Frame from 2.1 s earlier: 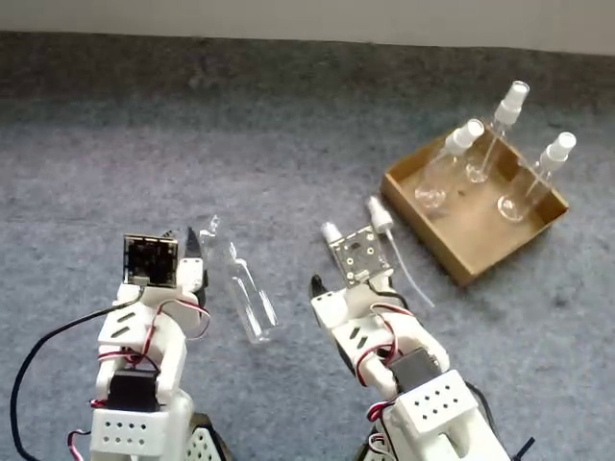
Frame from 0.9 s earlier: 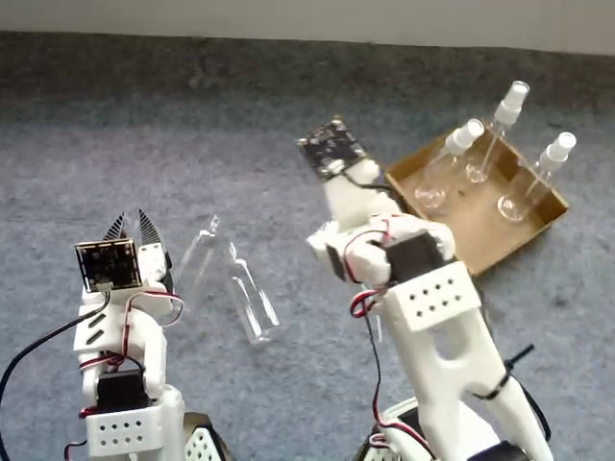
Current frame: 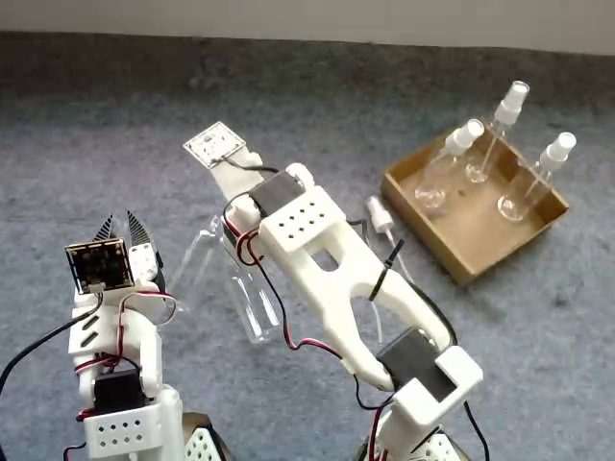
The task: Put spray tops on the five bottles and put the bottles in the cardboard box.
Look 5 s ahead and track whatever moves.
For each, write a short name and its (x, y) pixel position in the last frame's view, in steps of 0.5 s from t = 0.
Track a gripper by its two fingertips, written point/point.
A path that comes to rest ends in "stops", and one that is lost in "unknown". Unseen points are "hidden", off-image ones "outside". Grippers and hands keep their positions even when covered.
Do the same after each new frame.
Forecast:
clear plastic bottle: (250, 296) (250, 296) (250, 296) (250, 296) (250, 296) (259, 292) (290, 261) (307, 231) hidden hidden (316, 317)
left gripper: (112, 213)/(128, 210) (112, 213)/(128, 210) (112, 213)/(128, 210) (112, 213)/(128, 210) (113, 213)/(129, 210) (117, 212)/(132, 209) (118, 212)/(133, 209) (119, 212)/(133, 209) (122, 212)/(137, 209) (132, 210)/(147, 208) (132, 210)/(147, 208)
right gripper: (251, 272)/(290, 251) (249, 275)/(288, 254) (245, 279)/(284, 258) (231, 295)/(270, 274) (230, 314)/(268, 294) (246, 316)/(277, 299) (277, 279)/(310, 262) (298, 259)/(334, 238) (305, 306)/(341, 284) (317, 337)/(349, 316) (312, 336)/(343, 315)

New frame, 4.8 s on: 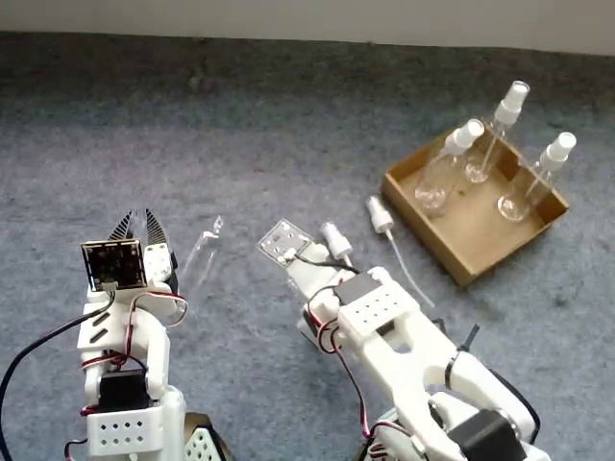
clear plastic bottle: (316, 317) hidden hidden hidden hidden (367, 268) (392, 256) (394, 257) (403, 257) (415, 257) (415, 257)
left gripper: (132, 210)/(147, 208) (132, 210)/(147, 208) (132, 210)/(147, 208) (132, 210)/(147, 208) (136, 210)/(152, 208) (169, 217)/(185, 216) (202, 244)/(219, 246) (209, 232)/(225, 234) (232, 222)/(251, 228) (280, 227)/(306, 236) (309, 234)/(344, 242)
right gripper: (313, 337)/(345, 316) (309, 335)/(341, 314) (301, 324)/(333, 303) (303, 309)/(337, 289) (310, 288)/(346, 269) (347, 272)/(389, 260) (369, 253)/(413, 250) (370, 252)/(414, 248) (377, 250)/(422, 247) (389, 248)/(434, 246) (389, 248)/(434, 246)

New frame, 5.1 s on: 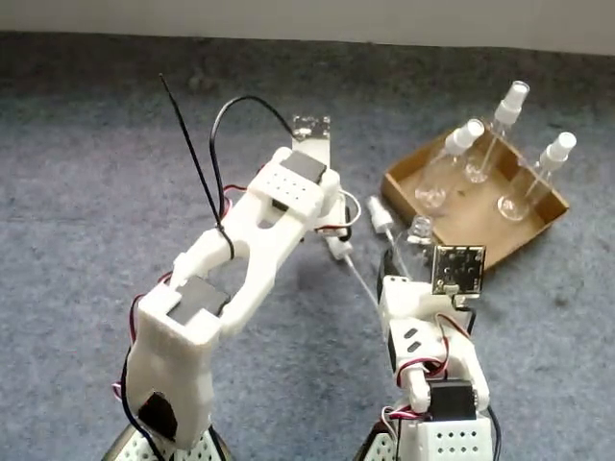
clear plastic bottle: (415, 257) (415, 257) (415, 257) (415, 257) (415, 257) (415, 257) (415, 257) (414, 257) (400, 258) (356, 264) (334, 262)
white spray top with tube: (346, 259) (346, 259) (331, 265) (257, 247) (237, 248) (246, 262) (250, 267) (245, 262) (248, 253) (242, 255) (227, 242)
left gripper: (311, 231)/(347, 239) (319, 238)/(354, 245) (325, 233)/(342, 240) (254, 225)/(272, 231) (238, 227)/(255, 235) (241, 238)/(279, 251) (244, 250)/(283, 265) (243, 249)/(261, 256) (248, 235)/(267, 242) (243, 232)/(264, 240) (225, 221)/(251, 227)
right gripper: (389, 248)/(434, 246) (388, 250)/(434, 247) (388, 250)/(434, 247) (388, 250)/(434, 247) (388, 250)/(434, 247) (388, 250)/(434, 247) (388, 250)/(434, 247) (387, 250)/(433, 247) (374, 251)/(417, 246) (329, 260)/(369, 250) (305, 256)/(347, 243)

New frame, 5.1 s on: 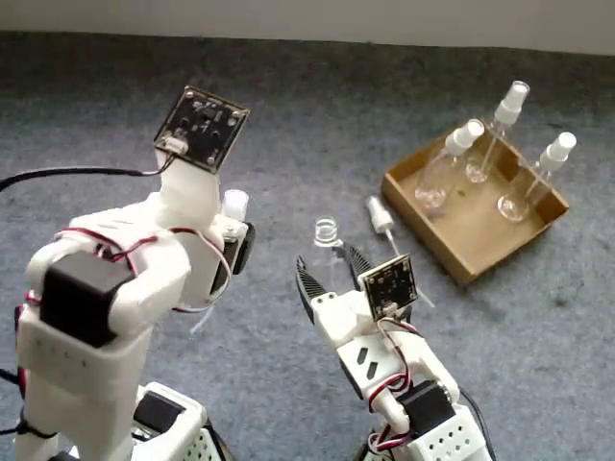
white spray top with tube: (224, 240) (236, 158) (262, 109) (252, 109) (240, 141) (249, 167) (262, 185) (297, 212) (305, 221) (304, 223) (308, 231)
left gripper: (222, 219)/(249, 225) (219, 138)/(257, 148) (238, 94)/(277, 94) (222, 98)/(264, 90) (206, 130)/(248, 121) (214, 154)/(255, 145) (228, 173)/(266, 163) (272, 200)/(304, 194) (281, 211)/(313, 207) (281, 213)/(312, 212) (284, 222)/(317, 222)

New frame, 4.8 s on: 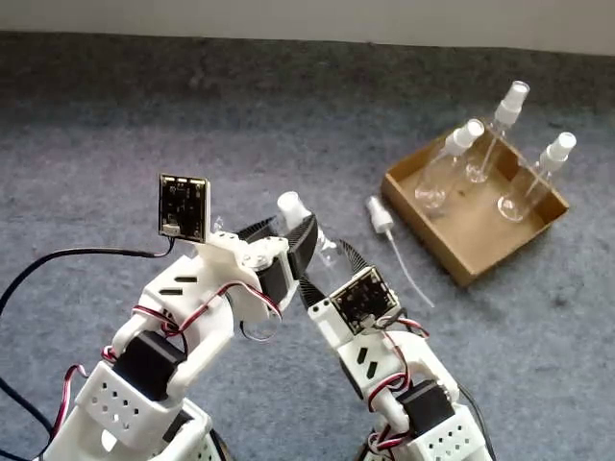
white spray top with tube: (306, 225) (310, 241) (313, 245) (315, 247) (316, 248) (315, 247) (314, 245) (313, 243) (313, 240) (313, 236) (314, 235)
left gripper: (283, 215)/(314, 214) (285, 231)/(321, 233) (289, 230)/(323, 238) (292, 230)/(326, 242) (294, 230)/(327, 245) (288, 229)/(328, 249) (281, 227)/(329, 254) (274, 225)/(329, 258) (271, 216)/(313, 240) (269, 205)/(292, 215) (278, 208)/(296, 216)

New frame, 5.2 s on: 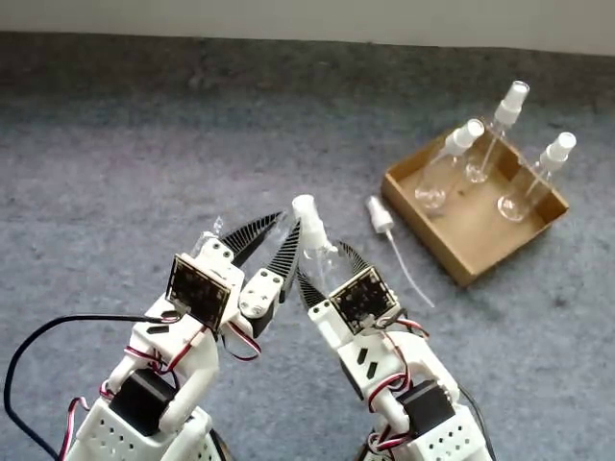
clear plastic bottle: (329, 269) (332, 267) (345, 257) (347, 246) (336, 249) (324, 251) (316, 253) (323, 249) (347, 246) (404, 236) (448, 235)
white spray top with tube: (314, 234) (317, 233) (333, 221) (339, 214) (334, 216) (330, 218) (328, 224) (338, 243) (356, 236) (411, 216) (455, 212)
left gripper: (283, 211)/(301, 219) (274, 224)/(292, 232) (266, 237)/(285, 245) (272, 265)/(289, 272) (283, 275)/(299, 285) (294, 285)/(310, 297) (302, 289)/(319, 303) (300, 270)/(316, 283) (294, 265)/(309, 275) (271, 258)/(287, 264) (246, 246)/(262, 249)
right gripper: (297, 266)/(338, 241) (300, 263)/(342, 239) (313, 247)/(357, 227) (316, 231)/(359, 214) (305, 233)/(353, 221) (295, 235)/(348, 227) (287, 235)/(341, 229) (291, 230)/(329, 214) (317, 231)/(356, 216) (376, 223)/(426, 215) (422, 218)/(472, 215)

